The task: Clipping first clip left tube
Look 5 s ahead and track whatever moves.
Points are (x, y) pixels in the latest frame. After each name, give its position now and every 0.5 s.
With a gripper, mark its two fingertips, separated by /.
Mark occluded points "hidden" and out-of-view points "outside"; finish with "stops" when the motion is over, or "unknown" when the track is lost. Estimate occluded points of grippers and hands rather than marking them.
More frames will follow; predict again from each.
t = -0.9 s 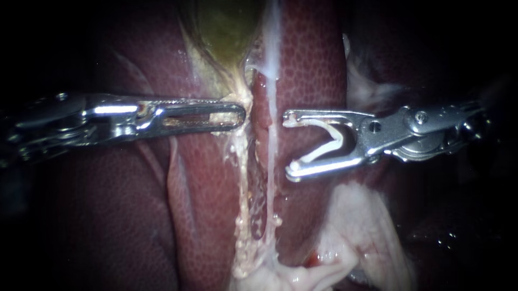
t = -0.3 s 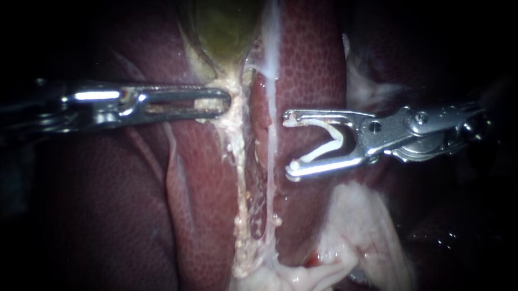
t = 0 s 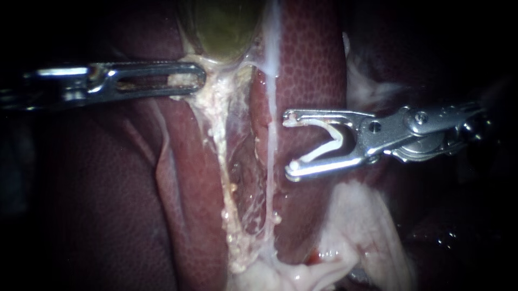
white surgical clip: (318, 142) (318, 142) (295, 159) (259, 185) (242, 194) (230, 203) (217, 210) (205, 212) (199, 212) (196, 211) (195, 210)
yellowish tissue tube: (224, 164) (212, 157) (211, 157) (211, 157) (210, 158) (206, 159) (202, 160) stops
left gripper: (205, 78)/(202, 74) (185, 61)/(181, 57) (185, 61)/(182, 57) (187, 63)/(184, 59) (187, 65)/(185, 60) stops
right gripper: (284, 119)/(287, 173) (284, 119)/(287, 173) (264, 136)/(266, 189) (231, 163)/(233, 211) (218, 172)/(216, 218) (206, 183)/(205, 229) (193, 191)/(194, 238) (177, 192)/(181, 240) (171, 193)/(176, 239) (167, 197)/(172, 235) (169, 206)/(172, 226)

